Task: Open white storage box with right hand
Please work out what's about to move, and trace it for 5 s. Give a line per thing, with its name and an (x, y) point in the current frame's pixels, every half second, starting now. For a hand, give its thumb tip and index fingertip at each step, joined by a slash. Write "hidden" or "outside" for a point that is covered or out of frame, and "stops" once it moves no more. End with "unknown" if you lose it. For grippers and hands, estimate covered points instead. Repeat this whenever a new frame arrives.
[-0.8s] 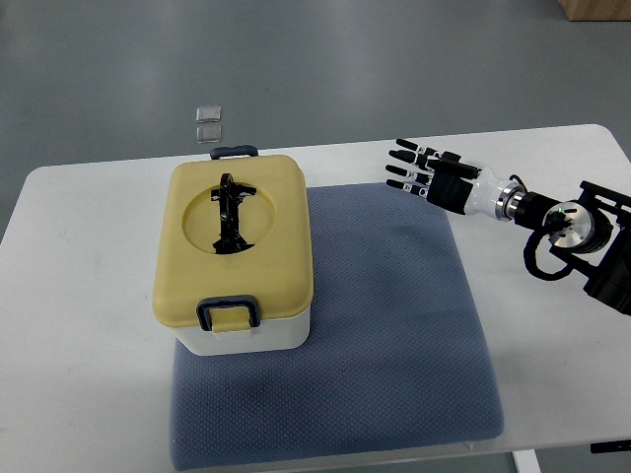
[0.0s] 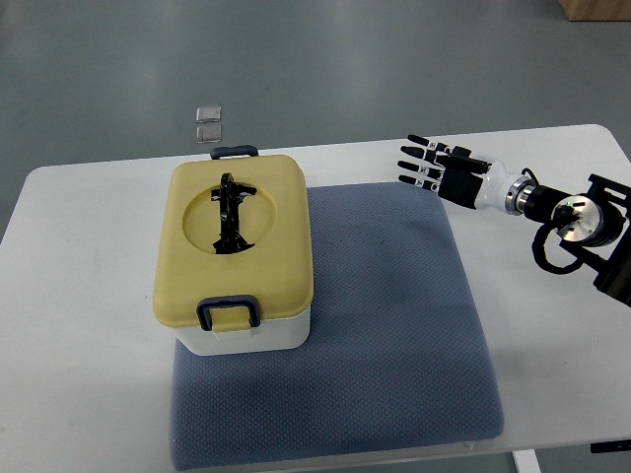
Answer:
yellow lid with black handle: (235, 237) (235, 237) (235, 237) (235, 237) (235, 237) (235, 237) (235, 237) (235, 237) (227, 235) (215, 216) (301, 185)
white and black robot hand: (439, 160)/(408, 138) (411, 158)/(396, 119) (383, 157)/(370, 99) (353, 159)/(301, 82) (332, 167)/(253, 106) (293, 192)/(204, 151) (269, 206)/(194, 184) (244, 220)/(184, 217) (231, 210)/(193, 215) (217, 184)/(187, 188) (312, 150)/(284, 151)

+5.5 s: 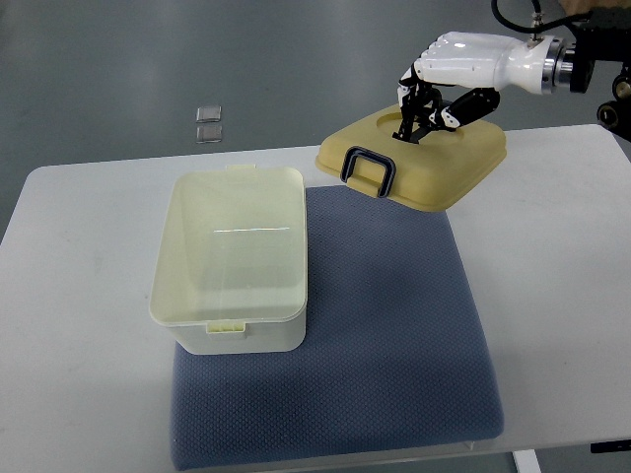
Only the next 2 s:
yellow lid with black handle: (414, 155) (430, 225) (404, 246) stops
white and black robot hand: (434, 119)/(410, 118) (448, 194)/(425, 197) (431, 226)/(364, 178) (436, 171)/(389, 124) (441, 117)/(415, 69)

